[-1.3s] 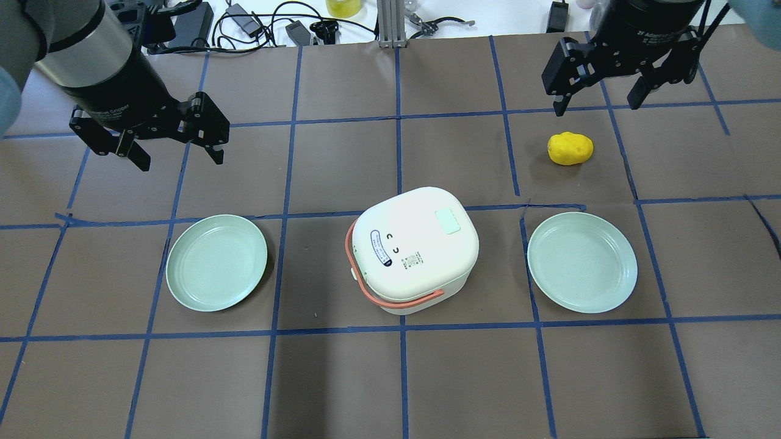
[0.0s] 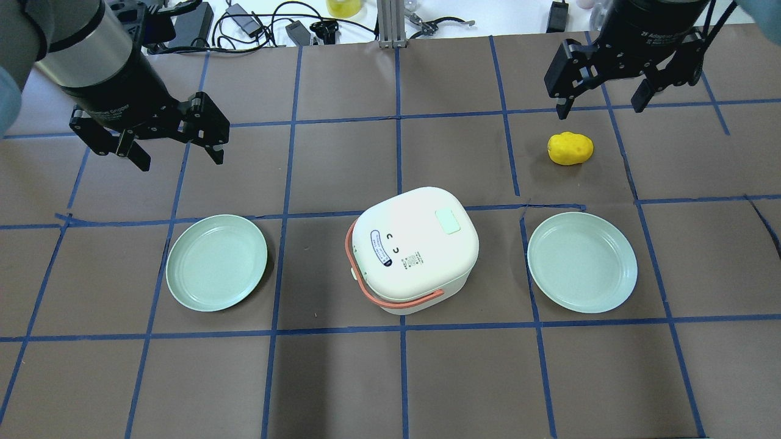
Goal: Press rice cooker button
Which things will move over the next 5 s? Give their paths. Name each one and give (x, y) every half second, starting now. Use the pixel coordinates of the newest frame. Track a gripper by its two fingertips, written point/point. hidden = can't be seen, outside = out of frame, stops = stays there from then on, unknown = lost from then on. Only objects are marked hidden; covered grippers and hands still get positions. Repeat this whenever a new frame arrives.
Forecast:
robot's right gripper: (563, 113)/(633, 106) (561, 115)/(630, 109) (560, 116)/(626, 111) (571, 123)/(587, 122) (538, 137)/(538, 137) (473, 161)/(473, 161) (454, 195)/(454, 195) (454, 205)/(454, 205) (454, 210)/(454, 210) (453, 214)/(453, 214) (449, 218)/(449, 218)

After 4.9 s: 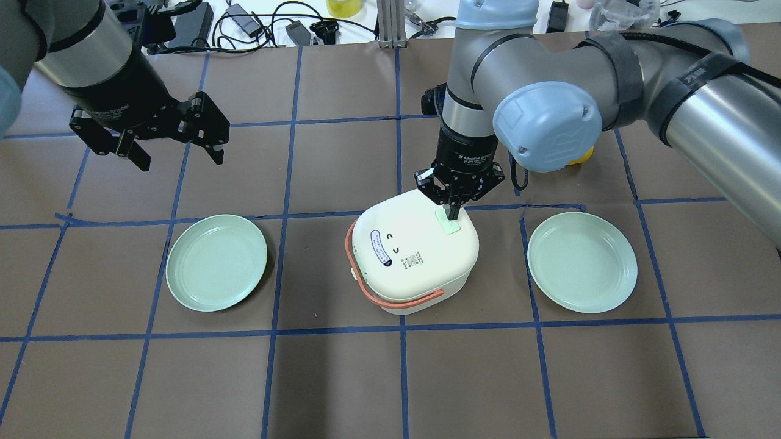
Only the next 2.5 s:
robot's right gripper: (451, 216)/(451, 216) (448, 220)/(448, 220) (447, 199)/(447, 199) (462, 150)/(493, 148) (517, 120)/(587, 114) (576, 100)/(648, 97)

